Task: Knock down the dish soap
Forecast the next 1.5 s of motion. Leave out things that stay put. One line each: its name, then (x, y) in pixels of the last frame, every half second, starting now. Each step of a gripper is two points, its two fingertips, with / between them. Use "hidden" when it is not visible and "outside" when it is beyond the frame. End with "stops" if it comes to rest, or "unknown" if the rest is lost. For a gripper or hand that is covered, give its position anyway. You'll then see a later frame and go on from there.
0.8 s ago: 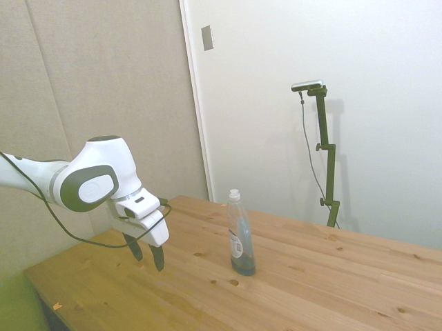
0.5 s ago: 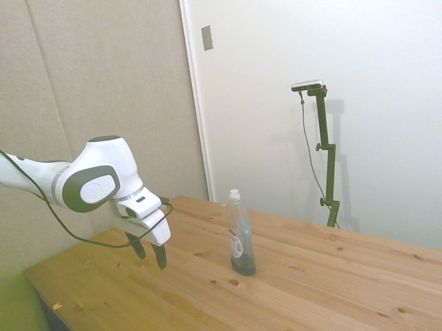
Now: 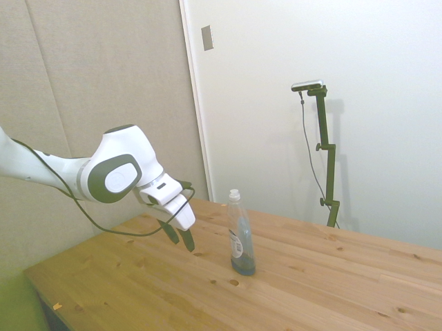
clear bottle of blue dish soap: (240, 238) (240, 238) (240, 238) (256, 230)
gripper: (190, 247)/(176, 239) (215, 240)/(208, 236) (231, 236)/(230, 235) (253, 220)/(253, 220)

